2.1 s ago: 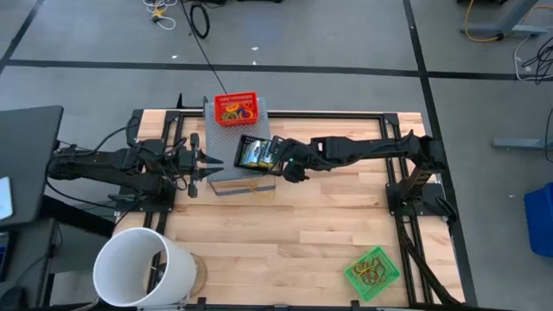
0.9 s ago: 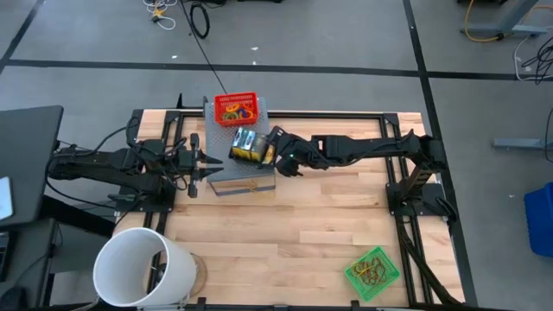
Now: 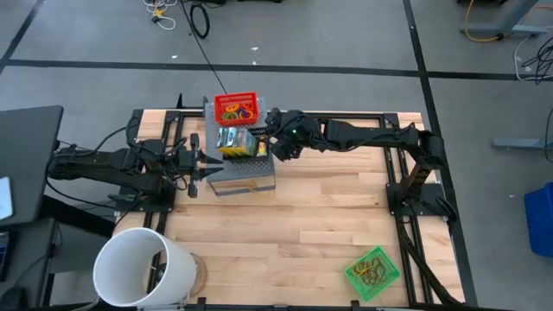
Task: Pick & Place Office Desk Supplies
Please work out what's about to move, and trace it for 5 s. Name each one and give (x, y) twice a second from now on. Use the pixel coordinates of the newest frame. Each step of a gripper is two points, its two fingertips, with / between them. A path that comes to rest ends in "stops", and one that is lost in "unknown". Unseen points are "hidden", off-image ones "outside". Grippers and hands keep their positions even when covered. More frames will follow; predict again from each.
black basket of stationery boxes: (244, 144) (247, 144) (245, 144) (244, 144) (242, 144) (240, 144) (240, 144) (240, 143) (241, 146) (245, 155) (251, 163)
red basket of colorful rings: (236, 109) (236, 109) (236, 109) (236, 109) (236, 109) (236, 109) (236, 109) (236, 109) (238, 113) (245, 122) (252, 130)
gray perforated shelf: (239, 145) (239, 145) (239, 145) (239, 145) (239, 145) (239, 145) (239, 145) (239, 145) (241, 149) (245, 158) (250, 166)
yellow rubber band: (257, 188) (257, 188) (257, 188) (257, 188) (257, 188) (257, 188) (257, 188) (257, 188) (259, 192) (261, 202) (265, 211)
robot's right gripper: (270, 132)/(266, 128) (271, 133)/(269, 128) (282, 139)/(281, 139) (271, 159)/(271, 159) (265, 148)/(265, 148) (269, 138)/(269, 138) (267, 166)/(267, 166) (257, 159)/(257, 159) (260, 160)/(260, 160) (271, 197)/(268, 193) (280, 214)/(273, 206)

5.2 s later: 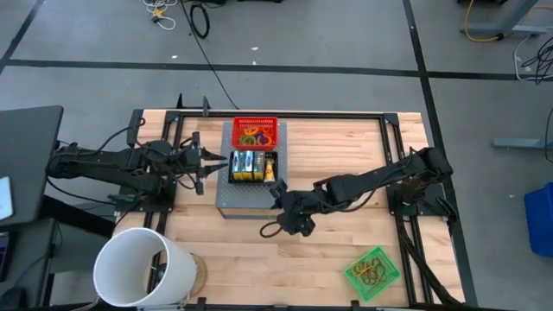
robot's right gripper: (277, 216)/(271, 208) (281, 238)/(275, 230) (276, 233)/(270, 226) (279, 231)/(279, 230) (275, 218)/(275, 218) (279, 224)/(275, 219) (278, 224)/(273, 218) (276, 222)/(273, 219) (280, 226)/(280, 226) (279, 224)/(275, 219) (275, 223)/(270, 217)

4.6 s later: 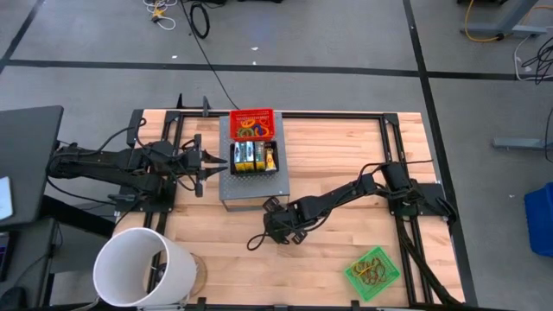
robot's right gripper: (278, 224)/(273, 218) (275, 223)/(269, 217) (274, 224)/(274, 224) (279, 225)/(279, 225) (302, 236)/(302, 236) (325, 242)/(325, 242) (353, 248)/(353, 248) (372, 262)/(372, 262) (373, 270)/(373, 270) (360, 279)/(360, 279) (360, 277)/(360, 274)

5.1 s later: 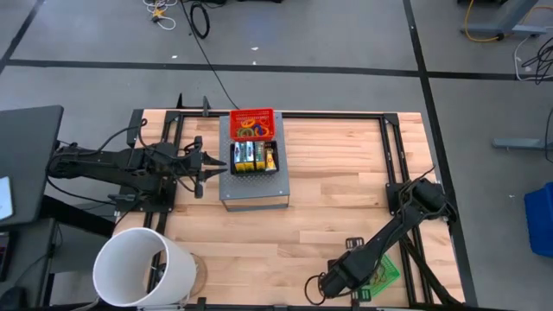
green basket of rubber bands: (372, 274) (372, 274) (356, 264) (339, 254) (322, 244) (308, 232) (306, 230) stops
robot's left gripper: (227, 164)/(227, 169) (227, 164)/(227, 169) (227, 164)/(227, 170) (227, 165)/(227, 170) (227, 164)/(227, 170) (226, 164)/(227, 169) (207, 172)/(205, 177) (215, 179)/(214, 183) (215, 174)/(214, 179) stops
robot's right gripper: (362, 276)/(361, 269) (366, 262)/(363, 250) (356, 269)/(353, 260) (338, 256)/(337, 254) (304, 236)/(303, 233) (290, 226)/(286, 220) (291, 234)/(286, 226) (298, 241)/(293, 231) (316, 246)/(309, 236) (318, 243)/(311, 234) (323, 238)/(316, 229)

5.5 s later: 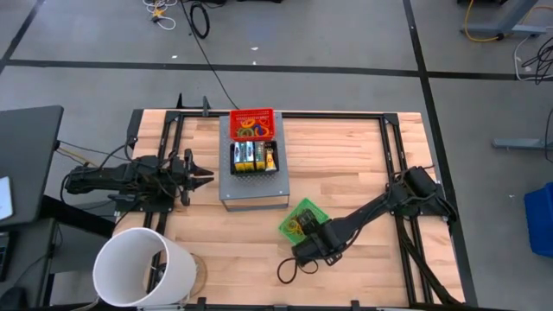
green basket of rubber bands: (304, 224) (304, 224) (297, 219) (290, 214) (284, 208) (279, 201) (277, 193) (275, 185) (275, 183) stops
yellow rubber band: (297, 226) (297, 226) (291, 221) (284, 216) (278, 211) (274, 204) (272, 196) (270, 188) (270, 186) (271, 184) (272, 181)
robot's right gripper: (315, 240)/(309, 231) (317, 241)/(310, 232) (313, 234)/(313, 234) (298, 243)/(298, 242) (294, 220)/(294, 220) (288, 220)/(288, 220) (285, 207)/(285, 207) (285, 201)/(284, 201) (285, 198)/(282, 194) (285, 193)/(280, 185) (282, 196)/(277, 188)

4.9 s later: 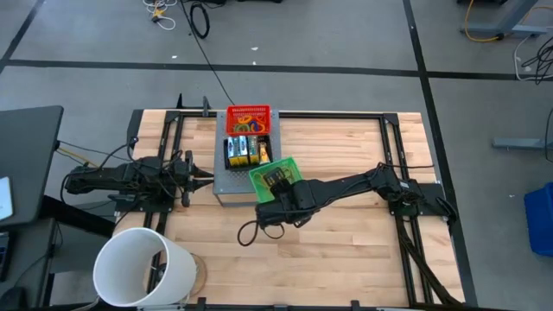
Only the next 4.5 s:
green basket of rubber bands: (276, 179) (275, 178) (275, 178) (276, 179) (276, 179) (276, 179) (274, 178) (270, 179) (261, 181) (252, 182)
yellow rubber band: (272, 181) (272, 181) (273, 181) (273, 181) (273, 181) (273, 181) (272, 181) (267, 182) (259, 183) (251, 184)
robot's right gripper: (283, 195)/(279, 188) (280, 194)/(275, 186) (273, 197)/(268, 190) (284, 196)/(283, 195) (295, 197)/(295, 197) (301, 200)/(301, 200) (308, 180)/(308, 180) (300, 187)/(300, 187) (287, 190)/(287, 190) (279, 191)/(279, 191)

